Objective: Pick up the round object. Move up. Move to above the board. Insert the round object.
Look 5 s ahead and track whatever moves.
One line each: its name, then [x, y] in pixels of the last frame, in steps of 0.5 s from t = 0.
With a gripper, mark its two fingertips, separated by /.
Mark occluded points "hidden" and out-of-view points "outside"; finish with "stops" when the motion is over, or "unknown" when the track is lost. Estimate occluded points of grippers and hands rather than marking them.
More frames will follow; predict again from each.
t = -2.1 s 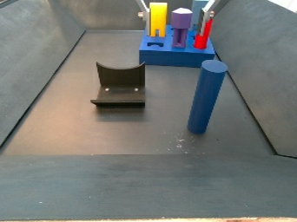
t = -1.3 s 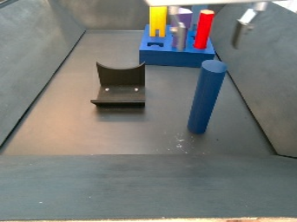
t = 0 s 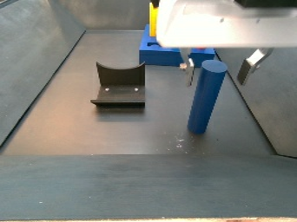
dark blue cylinder: [206, 97] [206, 97] [207, 96] [207, 96] [208, 96] [208, 95] [208, 95] [208, 95] [208, 95] [204, 90] [198, 82]
gripper: [190, 84]/[236, 83] [187, 91]/[231, 90] [199, 89]/[219, 88] [200, 89]/[220, 89] [201, 89]/[221, 88] [201, 89]/[221, 88] [201, 89]/[221, 88] [201, 89]/[221, 88] [201, 89]/[221, 88] [201, 89]/[221, 88] [189, 73]/[209, 73]

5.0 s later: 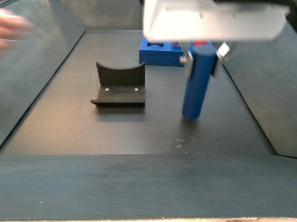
dark blue cylinder: [198, 82] [188, 53] [179, 27] [176, 9] [173, 2] [170, 0] hidden hidden hidden [178, 4] [178, 7]
gripper: [189, 73]/[209, 73] [177, 40]/[198, 39] [169, 2]/[192, 2] outside outside outside outside outside outside outside outside

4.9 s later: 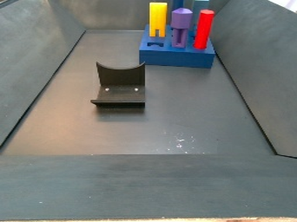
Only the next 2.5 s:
dark blue cylinder: [178, 6] [180, 11] [181, 13] [181, 14] [181, 15] [181, 19]
gripper: outside [175, 1]/[187, 1] [175, 3]/[187, 2] [175, 3]/[187, 3] [174, 5]/[186, 4] [174, 10]/[185, 9]

